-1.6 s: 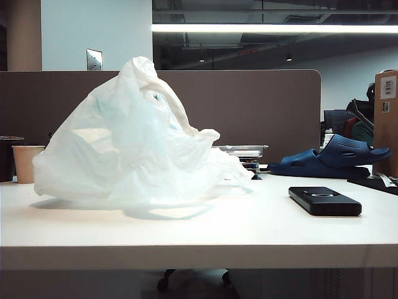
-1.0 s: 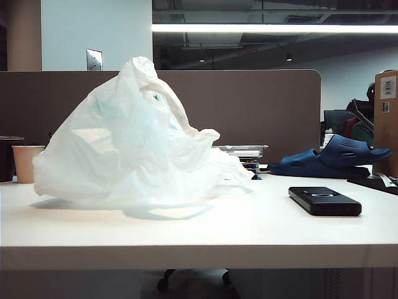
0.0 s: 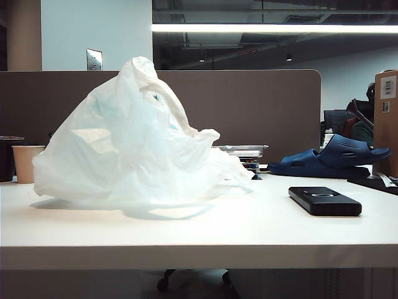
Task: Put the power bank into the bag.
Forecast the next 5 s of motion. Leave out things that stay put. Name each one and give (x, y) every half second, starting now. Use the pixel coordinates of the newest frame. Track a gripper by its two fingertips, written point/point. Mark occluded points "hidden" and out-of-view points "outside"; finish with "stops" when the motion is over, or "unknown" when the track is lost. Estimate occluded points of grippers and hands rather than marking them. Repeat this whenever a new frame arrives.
robot's right gripper: outside outside outside outside (337, 54)/(356, 59) (316, 91)/(346, 98) (300, 125)/(350, 133) (292, 145)/(342, 151) (302, 174)/(354, 179) (288, 177)/(338, 182) (291, 189)/(341, 192)

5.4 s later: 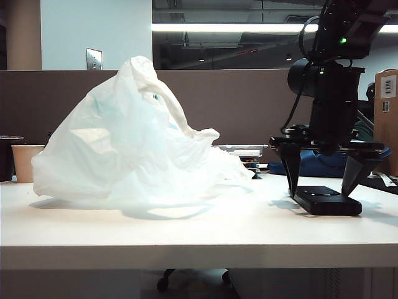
black power bank: (325, 201) (325, 201) (325, 201) (326, 201) (326, 201) (327, 194) (326, 179) (310, 166) (282, 142) (279, 140) (277, 139)
white plastic bag: (134, 146) (134, 146) (134, 146) (134, 146) (134, 146) (134, 146) (134, 146) (134, 146) (134, 146) (134, 147) (130, 154)
robot's left gripper: outside outside outside outside outside outside outside outside (135, 39)/(157, 33) (145, 60)/(167, 76) (125, 94)/(142, 113)
robot's right gripper: (291, 195)/(342, 199) (291, 195)/(342, 198) (293, 201)/(344, 204) (294, 202)/(343, 204) (298, 201)/(338, 204) (300, 200)/(340, 202) (298, 178)/(337, 181) (282, 162)/(319, 168) (254, 132)/(286, 146) stops

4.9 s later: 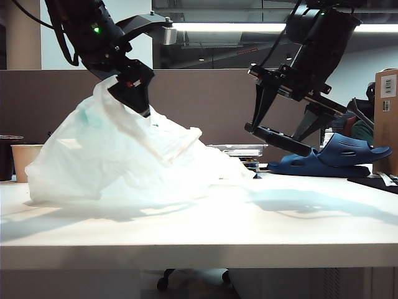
black power bank: (278, 140) (272, 137) (249, 133) (231, 126) (221, 126) (219, 132) (219, 137) (218, 152) (218, 169) (218, 185) (219, 193)
white plastic bag: (127, 154) (148, 151) (182, 151) (208, 154) (212, 148) (204, 144) (200, 143) (197, 141) (192, 144) (184, 154) (182, 157)
robot's left gripper: (127, 94)/(147, 115) (144, 98)/(145, 99) (160, 84)/(161, 85) (180, 79)/(181, 79) (196, 69)/(196, 69) (200, 66)/(201, 66) (206, 61)/(206, 61) (200, 62)/(200, 62) (201, 56)/(202, 56) (200, 91)/(201, 91) (200, 91)/(201, 91)
robot's right gripper: (253, 132)/(285, 146) (247, 128)/(277, 144) (221, 123)/(253, 147) (201, 112)/(229, 138) (198, 109)/(225, 130) (196, 114)/(221, 133) (196, 117)/(221, 135) (193, 120)/(218, 140) (190, 150)/(216, 170) (192, 169)/(220, 185) (198, 182)/(228, 196)

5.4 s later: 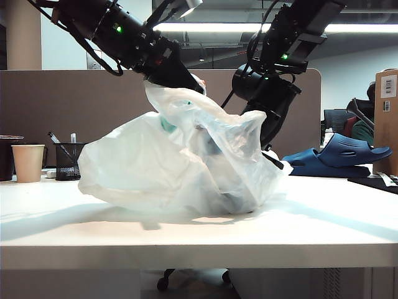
black power bank: (219, 196) (223, 201) (225, 204) stops
white plastic bag: (182, 157) (183, 159) (183, 158) (181, 154) (181, 149) (184, 146) stops
robot's left gripper: (200, 91)/(201, 92) (195, 92)/(202, 94) (192, 91)/(201, 93) (170, 61)/(191, 69) (147, 20)/(172, 28) outside outside stops
robot's right gripper: (199, 186)/(229, 199) (201, 183)/(242, 201) (220, 145)/(260, 160) (246, 115)/(286, 129) (268, 78)/(309, 92) (325, 33)/(344, 38) outside outside outside stops

